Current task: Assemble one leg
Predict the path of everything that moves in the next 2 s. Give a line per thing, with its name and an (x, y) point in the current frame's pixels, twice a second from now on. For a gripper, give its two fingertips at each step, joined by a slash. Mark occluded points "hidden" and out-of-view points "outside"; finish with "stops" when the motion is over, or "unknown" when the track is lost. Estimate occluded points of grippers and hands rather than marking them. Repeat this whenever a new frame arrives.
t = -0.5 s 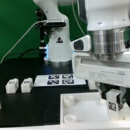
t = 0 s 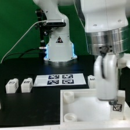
white table leg with marker tags: (118, 105) (114, 105) (115, 104) (115, 104) (115, 103)
white square tabletop: (94, 106) (92, 107) (92, 107) stops
robot gripper: (112, 98)/(113, 105) (110, 97)/(112, 107) (114, 91)/(118, 102) (118, 87)/(123, 97) (120, 86)/(125, 95)

